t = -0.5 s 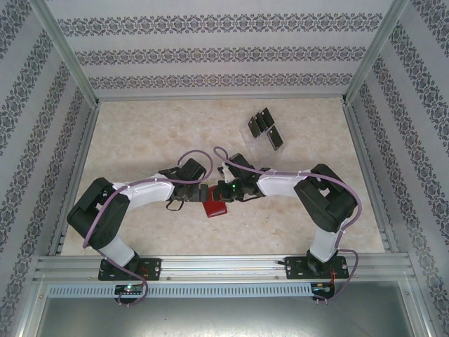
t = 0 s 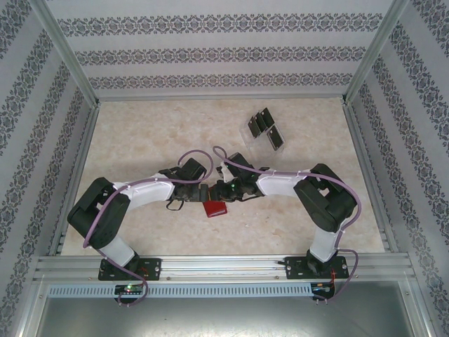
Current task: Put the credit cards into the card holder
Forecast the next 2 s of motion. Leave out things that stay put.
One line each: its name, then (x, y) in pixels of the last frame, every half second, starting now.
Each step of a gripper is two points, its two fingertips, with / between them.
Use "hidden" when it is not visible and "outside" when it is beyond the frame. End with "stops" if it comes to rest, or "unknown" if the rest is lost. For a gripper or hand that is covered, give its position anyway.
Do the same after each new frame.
robot's left gripper: (179, 195)/(202, 196) (184, 187)/(207, 189) (146, 152)/(173, 149) (123, 164)/(148, 161) (133, 162)/(157, 162)
robot's right gripper: (211, 198)/(215, 199) (213, 178)/(231, 180) (281, 143)/(303, 152) (313, 150)/(337, 160) (298, 153)/(322, 157)

